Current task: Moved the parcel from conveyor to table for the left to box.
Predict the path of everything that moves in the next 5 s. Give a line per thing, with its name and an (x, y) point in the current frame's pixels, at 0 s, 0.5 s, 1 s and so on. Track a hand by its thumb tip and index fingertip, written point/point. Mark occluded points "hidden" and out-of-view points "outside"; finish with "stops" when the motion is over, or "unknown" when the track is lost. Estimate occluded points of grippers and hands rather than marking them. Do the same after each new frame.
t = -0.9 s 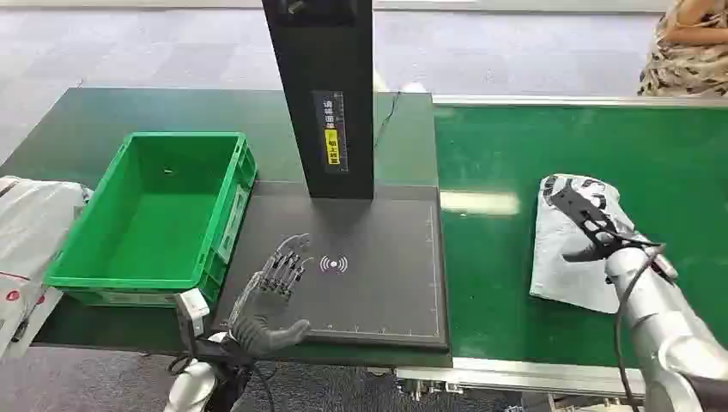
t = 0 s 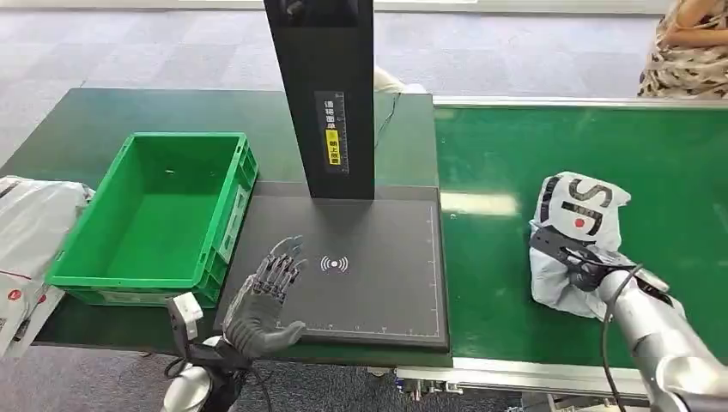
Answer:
white plastic parcel with SF logo: (578, 244) (590, 190) (465, 182) (367, 253) (352, 262) (356, 264) (359, 266) (361, 271) (361, 280) (345, 282) (274, 254)
white plastic parcel with SF logo: hidden hidden hidden (726, 190) (726, 197) (725, 206) (724, 214) (723, 221) (722, 228) (721, 233) (718, 235)
left robot hand: (303, 326)/(306, 262) (290, 328)/(289, 263) (279, 310)/(267, 250) (265, 297)/(257, 242) (259, 293)/(251, 240) (264, 296)/(255, 243) (300, 287)/(287, 221) (329, 270)/(331, 214) (331, 261)/(342, 228) (313, 256)/(321, 237) (240, 241)/(248, 220)
right robot hand: (562, 263)/(572, 240) (571, 221)/(582, 193) (479, 215)/(479, 188) (394, 275)/(377, 247) (374, 280)/(347, 247) (381, 287)/(379, 217) (406, 297)/(424, 218) (425, 304)/(449, 234) (430, 308)/(457, 243) (433, 311)/(461, 249) (433, 315)/(462, 252)

